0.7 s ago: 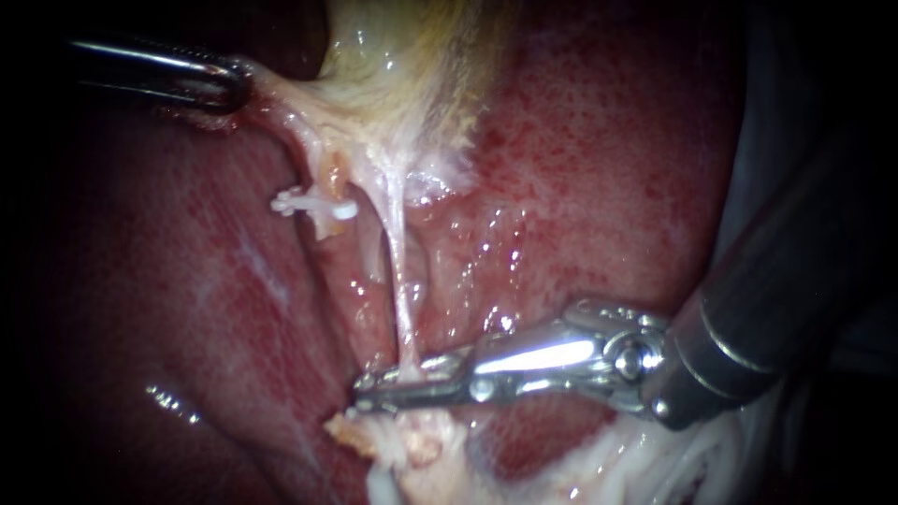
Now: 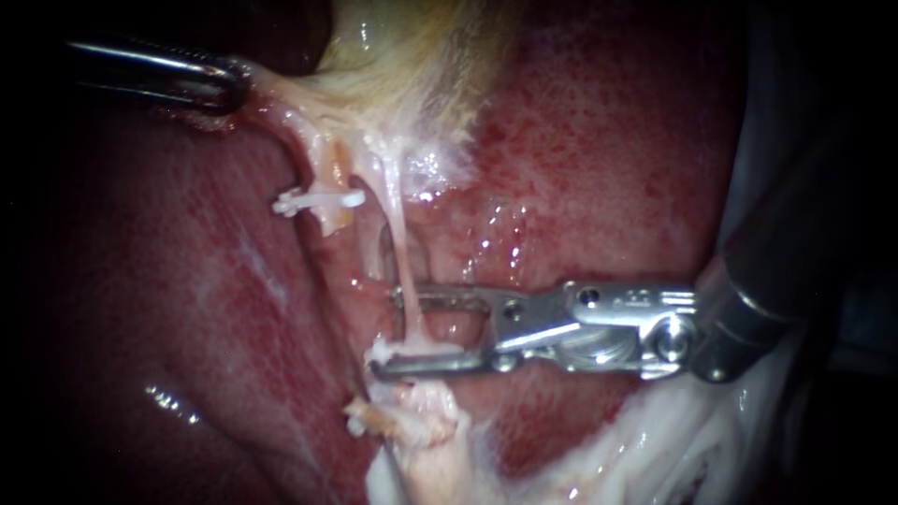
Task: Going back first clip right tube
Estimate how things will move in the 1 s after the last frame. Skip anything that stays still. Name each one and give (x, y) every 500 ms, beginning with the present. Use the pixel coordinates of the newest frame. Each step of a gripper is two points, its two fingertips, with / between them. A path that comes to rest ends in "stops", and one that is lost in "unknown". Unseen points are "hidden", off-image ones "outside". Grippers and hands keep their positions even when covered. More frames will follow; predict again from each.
gallbladder: (397, 70) (397, 70) (412, 80)
thin pink tube: (403, 261) (403, 261) (425, 269)
white surgical clip: (319, 201) (319, 201) (346, 210)
left gripper: (248, 79)/(241, 101) (248, 79)/(241, 101) (279, 102)/(271, 124)
right gripper: (391, 296)/(375, 369) (500, 259)/(491, 346) (563, 247)/(562, 339)

